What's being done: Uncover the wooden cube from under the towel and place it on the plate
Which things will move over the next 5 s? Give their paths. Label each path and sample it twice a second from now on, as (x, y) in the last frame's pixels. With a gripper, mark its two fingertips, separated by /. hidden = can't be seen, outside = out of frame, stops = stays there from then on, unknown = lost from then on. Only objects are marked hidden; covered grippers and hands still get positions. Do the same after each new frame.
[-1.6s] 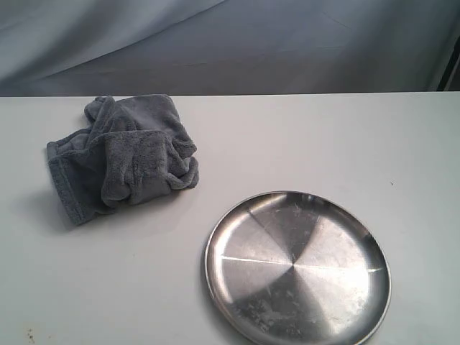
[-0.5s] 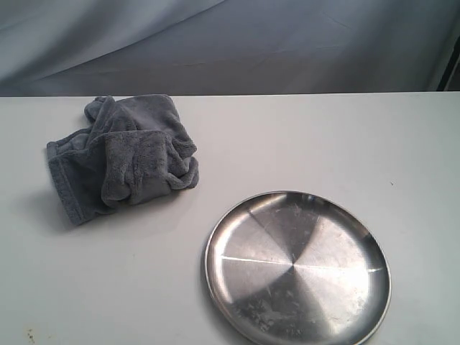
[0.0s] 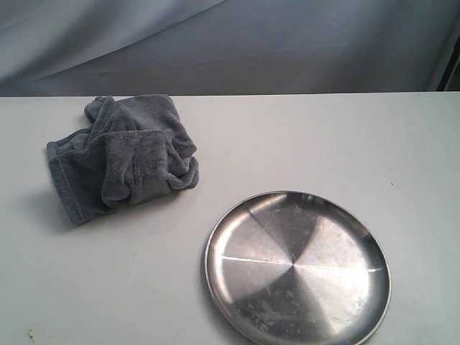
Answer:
robot's left gripper: outside outside outside outside outside (74, 75)/(74, 75) (72, 54)/(72, 54) (92, 56)/(92, 56) (107, 68)/(107, 68) (86, 8)/(86, 8) (109, 69)/(109, 69)

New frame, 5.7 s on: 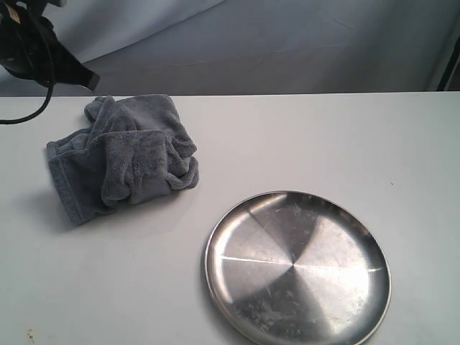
robot's left gripper: (71, 79)/(72, 79) (77, 108)/(126, 132) (111, 112)/(159, 145) (141, 125)/(143, 127) (102, 116)/(102, 116) (75, 186)/(75, 186) (153, 153)/(153, 153) (107, 130)/(107, 130) (99, 126)/(99, 126) (72, 140)/(123, 167) (85, 160)/(122, 178)

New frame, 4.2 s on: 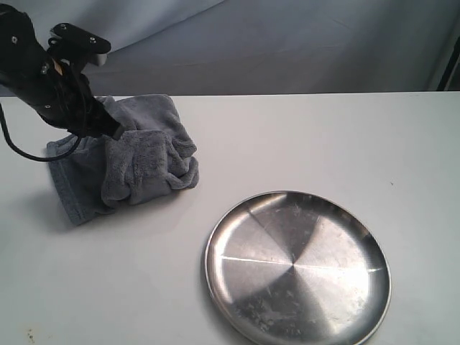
grey towel: (122, 158) (122, 158) (123, 158) (111, 165) (104, 175) (113, 180) (114, 186) (101, 168) (87, 148) (70, 138) (45, 143)
robot's left gripper: (90, 126)/(104, 133) (75, 151)/(125, 177) (106, 169)/(116, 173) (97, 161)/(98, 161) (91, 135)/(92, 135) (98, 110)/(99, 110) (100, 110)/(101, 110) (73, 59)/(74, 60) (43, 10)/(44, 10) outside outside

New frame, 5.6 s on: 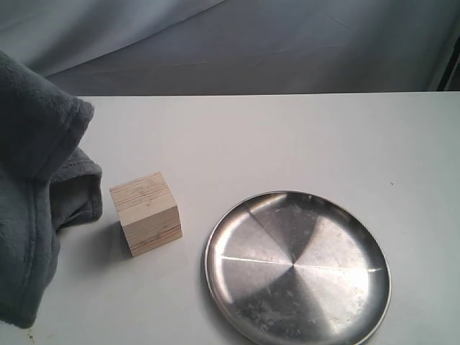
grey towel: (34, 183) (32, 219) (56, 253) (55, 267) stops
robot's left gripper: outside outside outside outside outside/(2, 225) outside/(14, 177) (20, 213)/(23, 213) (43, 248)/(44, 248) (51, 244)/(52, 244) (38, 148)/(39, 148) (50, 113)/(50, 113)

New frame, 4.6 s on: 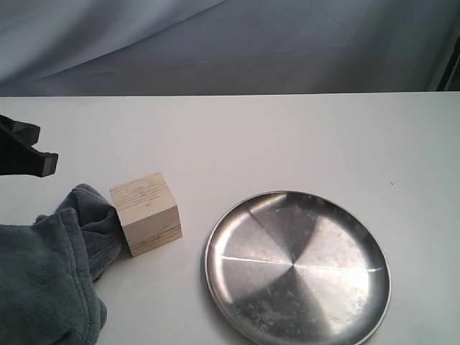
robot's left gripper: (36, 134)/(36, 134) (63, 110)/(63, 110) (121, 142)/(121, 142) (128, 140)/(128, 140) (128, 139)/(128, 139) (133, 166)/(133, 166) (93, 145)/(93, 145) (105, 165)/(122, 186) (112, 172)/(140, 224) (125, 177)/(149, 229) (143, 180)/(169, 229)

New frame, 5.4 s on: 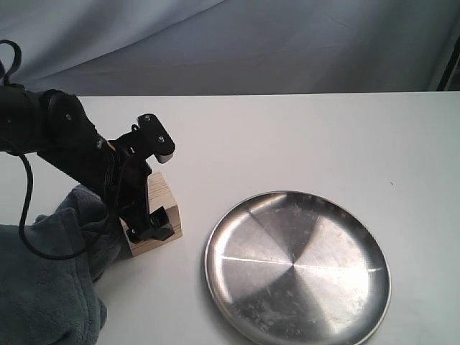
wooden cube: (147, 214) (145, 204) (160, 171) (228, 184) (277, 210) (280, 222) (283, 238) (286, 246) stops
robot's left gripper: (146, 188)/(171, 236) (147, 191)/(167, 230) (143, 116)/(174, 157) (225, 135)/(244, 194) (272, 183)/(296, 241) (272, 184)/(297, 233) (297, 211)/(319, 266) (284, 218)/(306, 270) (284, 218)/(306, 270) (282, 210)/(312, 273) (284, 177)/(313, 245)

